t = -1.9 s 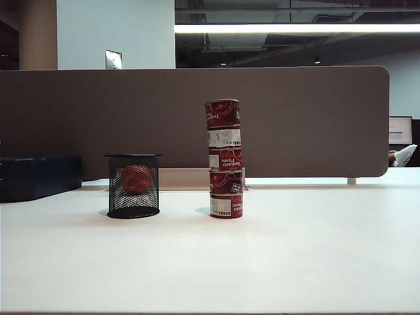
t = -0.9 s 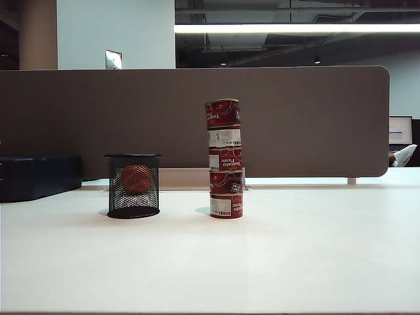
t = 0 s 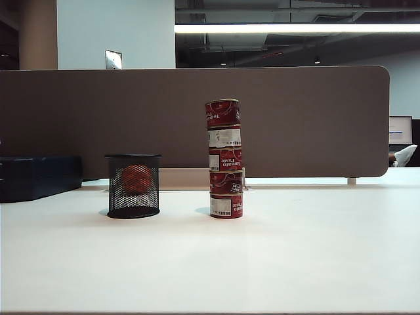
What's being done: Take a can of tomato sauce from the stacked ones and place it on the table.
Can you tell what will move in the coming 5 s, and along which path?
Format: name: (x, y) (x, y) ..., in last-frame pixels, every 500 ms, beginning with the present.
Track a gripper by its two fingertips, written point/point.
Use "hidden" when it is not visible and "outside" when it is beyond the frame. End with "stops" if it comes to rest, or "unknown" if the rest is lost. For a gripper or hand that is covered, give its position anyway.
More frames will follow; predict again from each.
robot's right gripper: outside outside outside outside outside/(338, 4) (251, 9)/(288, 48) (232, 45)/(268, 76) (233, 55)/(269, 81) (218, 69)/(253, 95) (202, 89)/(238, 111) (204, 102)/(240, 123)

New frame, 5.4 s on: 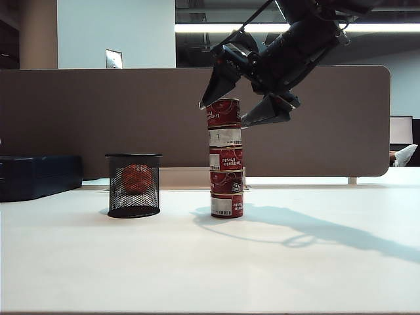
red tomato paste can: (223, 113) (223, 111) (224, 107) (224, 102) (269, 74) (325, 84) (358, 147) (375, 196) (377, 209) (375, 214) (375, 214)
robot's right gripper: (202, 102)/(238, 123) (206, 104)/(235, 121) (210, 105)/(232, 117) (211, 97)/(232, 109) (247, 55)/(269, 67) (315, 69)/(340, 79) (339, 152)/(368, 159) (360, 189)/(391, 194) (360, 209)/(394, 214) (353, 185)/(393, 192) (393, 123)/outside

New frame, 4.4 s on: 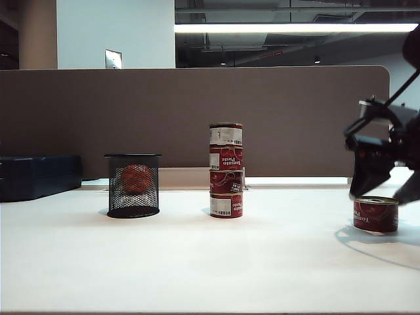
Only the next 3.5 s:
robot's right gripper: (354, 197)/(394, 204) (384, 132)/(419, 138) outside outside outside outside outside outside

